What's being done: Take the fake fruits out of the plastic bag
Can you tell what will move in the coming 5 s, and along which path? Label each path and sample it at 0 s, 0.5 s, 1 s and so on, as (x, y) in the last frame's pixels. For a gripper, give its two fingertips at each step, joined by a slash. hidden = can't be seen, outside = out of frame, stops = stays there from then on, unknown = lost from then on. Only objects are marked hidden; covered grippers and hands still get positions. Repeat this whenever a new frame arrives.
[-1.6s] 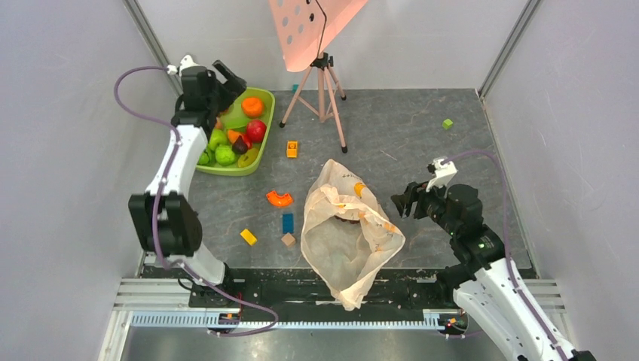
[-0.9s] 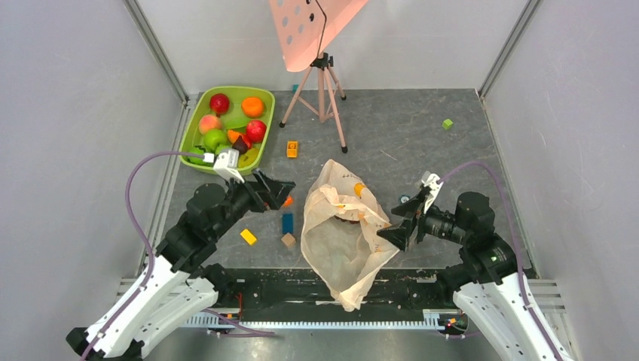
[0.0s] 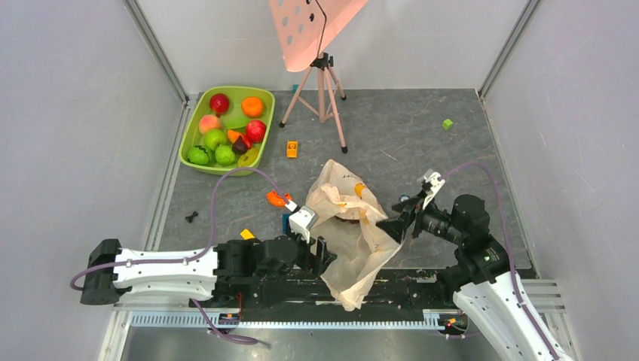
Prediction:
beige plastic bag with banana print: (350, 233) (348, 234) (347, 235) (342, 244) (338, 253) (338, 252) (341, 250) (342, 249) (341, 250) (344, 247) (349, 243)
robot's left gripper: (316, 241)/(336, 254) (313, 245)/(334, 257) (310, 247)/(331, 258) (308, 249)/(329, 260) (308, 250)/(330, 261) (308, 246)/(329, 257) stops
robot's right gripper: (376, 222)/(390, 207) (380, 176)/(384, 175) (356, 196)/(367, 193) (353, 211)/(353, 211) (345, 219)/(345, 219) (345, 207)/(345, 207) (356, 216)/(364, 211) (361, 184)/(366, 179) (298, 260)/(298, 259) (331, 279)/(331, 278) (359, 282)/(359, 282)

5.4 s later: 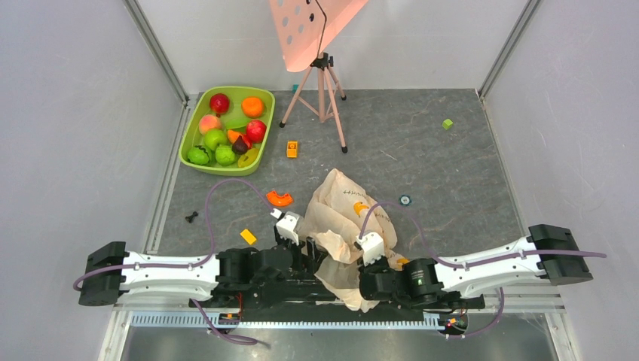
robot's left gripper: (306, 242)/(326, 251) (306, 245)/(327, 254) (306, 245)/(327, 254) (306, 245)/(327, 254) (306, 245)/(327, 254) (306, 245)/(327, 254) (317, 247)/(334, 260) (342, 273)/(354, 292) (342, 283)/(355, 301) (338, 281)/(351, 297) (337, 280)/(351, 296)
robot's right gripper: (360, 276)/(362, 274) (323, 274)/(327, 268) (335, 310)/(335, 310) (354, 309)/(354, 309) (342, 278)/(345, 274) (346, 249)/(355, 247) (357, 242)/(367, 242) (358, 239)/(368, 240) (358, 238)/(367, 239) (360, 234)/(368, 238) (357, 235)/(363, 240)

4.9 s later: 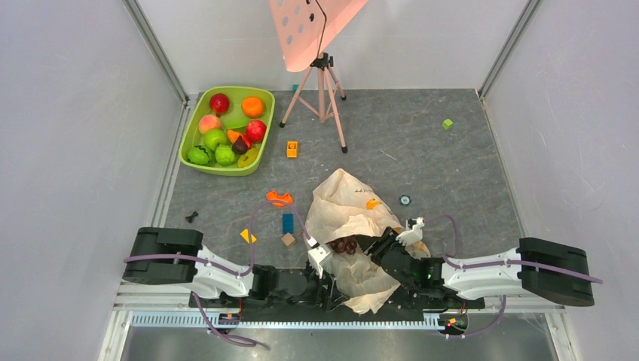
beige plastic bag with banana print: (358, 241) (358, 241) (357, 241) (356, 241) (356, 242) (355, 242) (346, 239) (346, 238) (346, 249) stops
bunch of dark purple grapes: (343, 243) (343, 243) (341, 243) (342, 243) (342, 242) (341, 242) (335, 238) (335, 247) (311, 256) (287, 190) (302, 173)
robot's left gripper: (337, 280)/(350, 296) (335, 280)/(348, 295) (333, 278)/(347, 294) (331, 277)/(344, 292) (324, 268)/(338, 282) (312, 259)/(327, 272) (308, 258)/(324, 270) (306, 257)/(324, 270) (307, 256)/(324, 268) (305, 258)/(321, 268) (302, 235)/(321, 252)
robot's right gripper: (356, 236)/(363, 241) (354, 236)/(358, 240) (353, 234)/(354, 235) (354, 234)/(354, 234) (348, 233)/(348, 233) (345, 223)/(345, 223) (340, 220)/(340, 220) (333, 235)/(333, 235) (297, 234)/(297, 234) (281, 154)/(281, 154) (303, 148)/(303, 148)

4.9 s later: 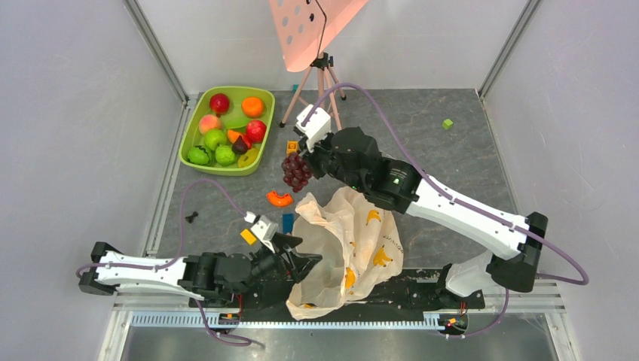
bunch of dark purple grapes: (297, 172) (319, 179) (302, 179) (266, 158) (239, 139) stops
robot's left gripper: (303, 239)/(321, 255) (287, 208)/(310, 232) (245, 163)/(273, 186) (238, 158)/(265, 184) (228, 155)/(253, 182) (227, 159)/(252, 185) (226, 160)/(252, 185) (228, 161)/(254, 185) (228, 161)/(254, 186) (229, 165)/(256, 186) (252, 184)/(279, 203)
robot's right gripper: (300, 147)/(300, 147) (325, 153)/(325, 153) (295, 152)/(295, 152) (255, 127)/(255, 127) (235, 109)/(235, 108) (231, 117)/(231, 117) (238, 127)/(238, 127) (235, 134)/(236, 133) (232, 152)/(242, 140) (246, 145)/(262, 127) (312, 167)/(335, 151)

